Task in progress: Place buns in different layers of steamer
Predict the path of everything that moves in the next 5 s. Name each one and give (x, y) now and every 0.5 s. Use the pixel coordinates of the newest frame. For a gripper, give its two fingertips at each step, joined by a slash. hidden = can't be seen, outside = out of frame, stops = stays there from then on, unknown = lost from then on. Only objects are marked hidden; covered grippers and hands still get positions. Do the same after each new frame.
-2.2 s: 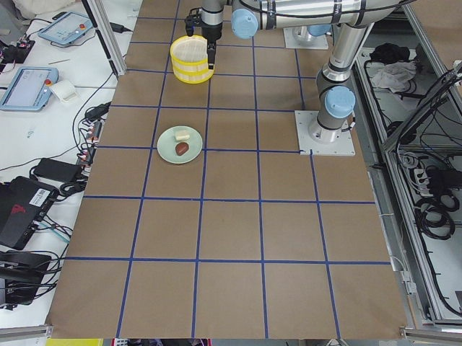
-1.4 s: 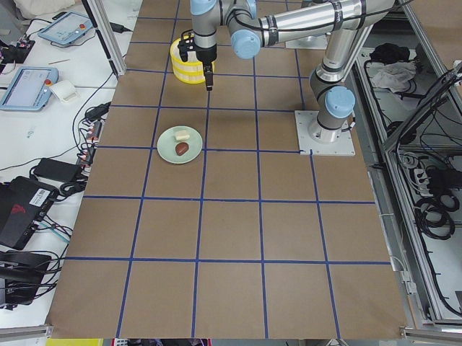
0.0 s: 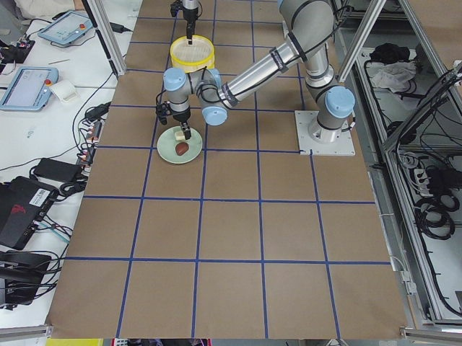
white bun: (182, 136) (181, 135) (181, 134) (179, 131) (175, 112) (172, 81) (182, 61) (187, 61) stops
yellow steamer layer: (192, 54) (190, 50) (188, 46) (192, 30) (197, 15) (199, 9) stops
robot's left gripper: (188, 138)/(183, 126) (186, 142)/(182, 130) (185, 140)/(181, 130) (182, 135)/(181, 133) (175, 118)/(175, 116) (172, 84)/(172, 83) (183, 60)/(183, 59) (189, 57)/(189, 55) (189, 60)/(191, 50) (188, 60)/(191, 44) (185, 60)/(189, 45)
robot's right gripper: (191, 45)/(193, 36) (192, 44)/(193, 40) (191, 40)/(191, 39) (193, 18)/(193, 18) outside stops

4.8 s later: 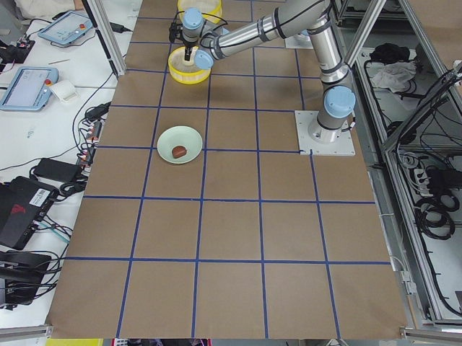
brown bun: (179, 151) (179, 151) (179, 151) (179, 151) (179, 151) (179, 151) (179, 151) (178, 150) (172, 137) (166, 123) (164, 117)
yellow steamer layer: (199, 9) (199, 9) (195, 17) (190, 26) (187, 36) (187, 44) (188, 50) (189, 53) stops
robot's left gripper: (188, 59)/(190, 43) (180, 70)/(185, 56) (176, 92)/(177, 77) (180, 128)/(175, 111) (185, 144)/(179, 131) (185, 153)/(180, 141) (182, 155)/(176, 143) (182, 153)/(178, 145) (177, 146)/(175, 143) (167, 124)/(167, 122) (165, 117)/(165, 115)
robot's right gripper: outside outside (197, 1)/outside (193, 12)/(193, 11) (189, 26)/(189, 26) (190, 35)/(191, 34) (192, 38)/(192, 37) stops

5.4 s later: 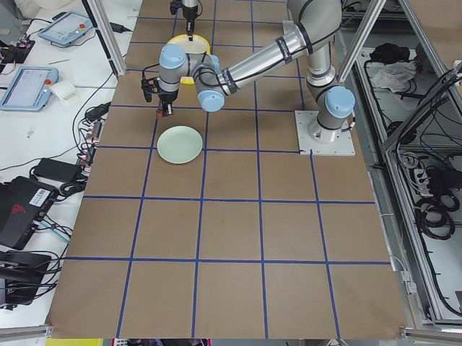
brown bun: (162, 112) (162, 112) (162, 108) (161, 104) (163, 89) (173, 51) (179, 47) (184, 50) (188, 53) (189, 58) (189, 58)
robot's left gripper: (165, 116)/(165, 114) (165, 116)/(165, 114) (166, 116)/(165, 114) (166, 116)/(165, 114) (162, 92)/(162, 90) (173, 53)/(173, 51) (185, 43)/(185, 41) (186, 48)/(188, 39) (187, 50)/(189, 34) (190, 58)/(191, 44) (192, 61)/(190, 46)
robot's right gripper: (192, 42)/(192, 41) (191, 41)/(192, 41) (192, 42)/(192, 41) (190, 43)/(192, 37) (191, 23)/(192, 17) outside outside stops

